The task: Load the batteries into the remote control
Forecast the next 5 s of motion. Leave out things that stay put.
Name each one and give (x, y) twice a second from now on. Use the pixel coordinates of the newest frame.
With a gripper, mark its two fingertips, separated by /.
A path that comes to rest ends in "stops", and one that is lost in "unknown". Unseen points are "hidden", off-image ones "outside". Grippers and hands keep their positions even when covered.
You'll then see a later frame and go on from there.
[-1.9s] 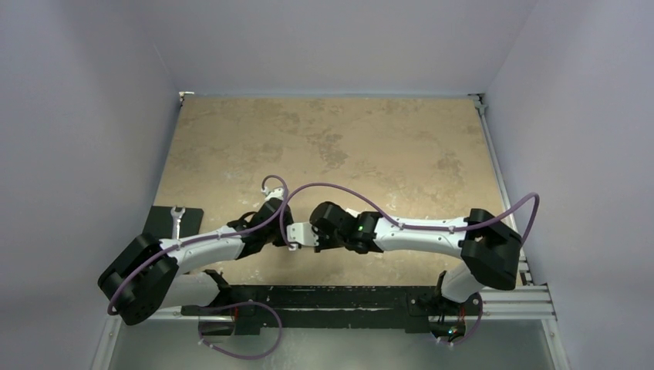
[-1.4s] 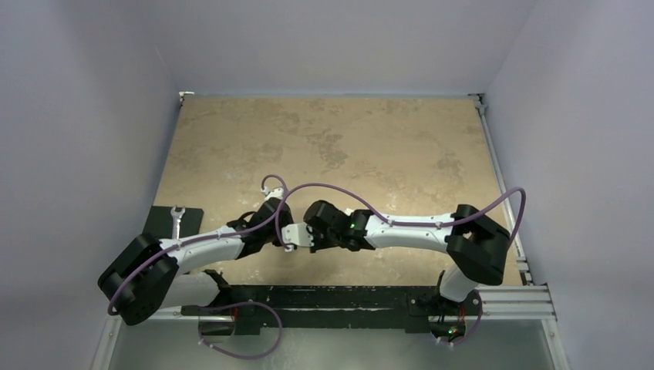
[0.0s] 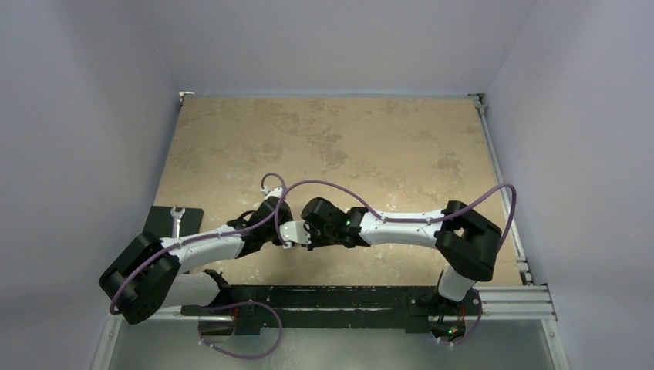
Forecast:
robot's right gripper: (319, 234)/(319, 230) (320, 235)/(319, 229) (321, 227)/(321, 220) (323, 214)/(330, 204) (326, 217)/(334, 211) (321, 227)/(331, 222) (319, 230)/(327, 228) (319, 231)/(325, 229) stops

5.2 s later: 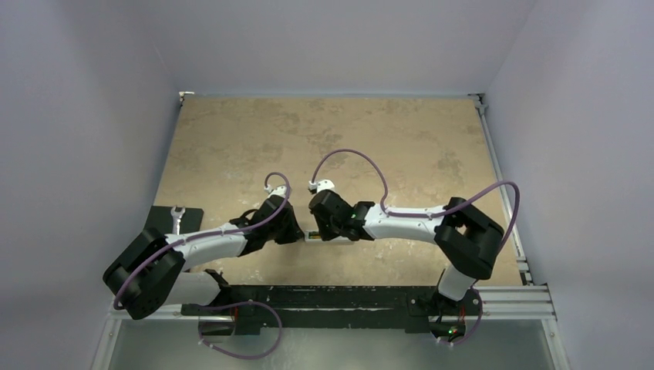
robot's left gripper: (303, 235)/(304, 235) (302, 235)/(303, 235) (302, 237)/(303, 237) (299, 239)/(300, 239) (297, 240)/(298, 240) (296, 241)/(297, 240) (298, 228)/(301, 228) (305, 216)/(312, 216) (315, 220)/(318, 220) (321, 225)/(322, 225) (319, 236)/(320, 236)
robot's right gripper: (320, 233)/(322, 232) (320, 233)/(322, 232) (319, 234)/(321, 233) (313, 234)/(316, 233) (315, 233)/(318, 232) (315, 234)/(319, 232) (320, 227)/(325, 225) (344, 241)/(345, 240) (351, 241)/(351, 241) (352, 237)/(352, 237) (342, 231)/(343, 231)

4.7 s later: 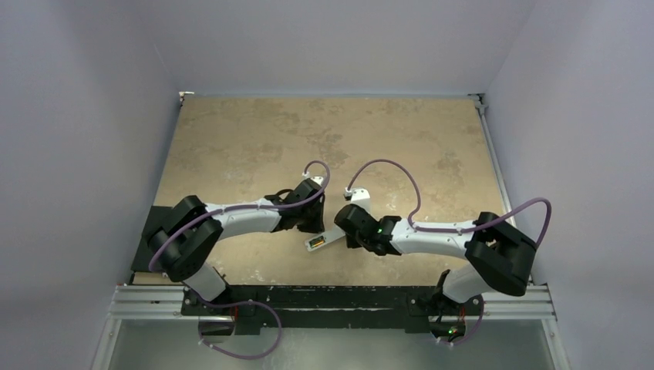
black and gold battery: (316, 241) (321, 249) (326, 249) stops
robot's left gripper: (323, 229)/(324, 229) (317, 238)/(318, 238) (314, 244)/(315, 244) (310, 245)/(311, 245) (306, 243)/(308, 243) (299, 240)/(309, 241) stops
robot's right gripper: (350, 236)/(350, 236) (339, 230)/(339, 230) (331, 231)/(331, 231) (321, 227)/(322, 227) (328, 215)/(337, 211) (335, 209)/(358, 199) (343, 210)/(366, 200) (344, 217)/(364, 208) (348, 217)/(362, 211) (347, 220)/(359, 214) (345, 224)/(355, 219)

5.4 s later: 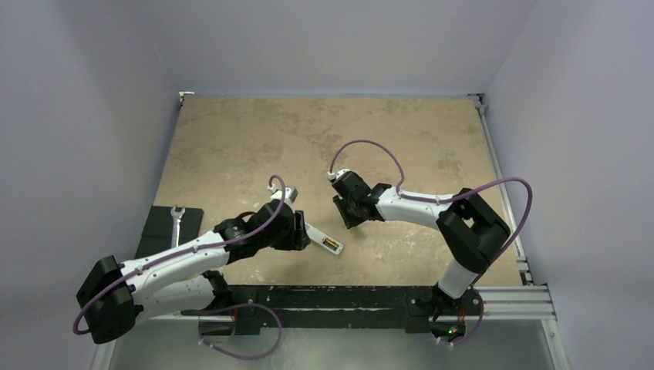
robot's left gripper: (294, 239)/(309, 240) (294, 239)/(308, 240) (288, 234)/(303, 235) (284, 223)/(298, 222) (289, 222)/(301, 221) (291, 225)/(301, 224) (292, 225)/(302, 224) stops
robot's right gripper: (347, 223)/(353, 220) (348, 225)/(354, 222) (347, 231)/(353, 227) (343, 241)/(348, 236) (337, 245)/(342, 240) (334, 246)/(339, 240) stops

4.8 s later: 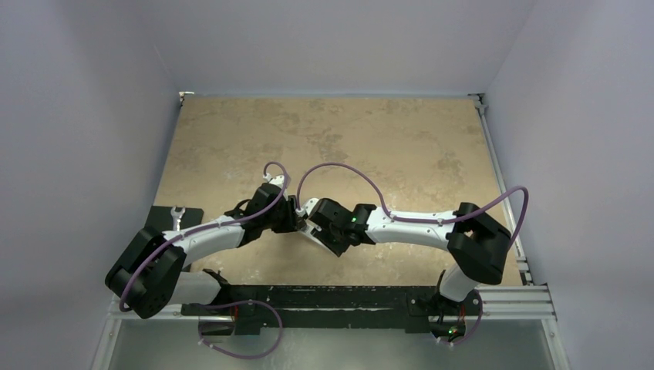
robot's right gripper: (333, 249)/(338, 242) (333, 249)/(339, 242) (332, 250)/(339, 241) (329, 247)/(337, 240) (330, 240)/(331, 238) (333, 240)/(333, 239) (333, 241)/(333, 240) (333, 240)/(335, 239) (332, 235)/(340, 231) (336, 240)/(347, 237) (338, 240)/(352, 238)

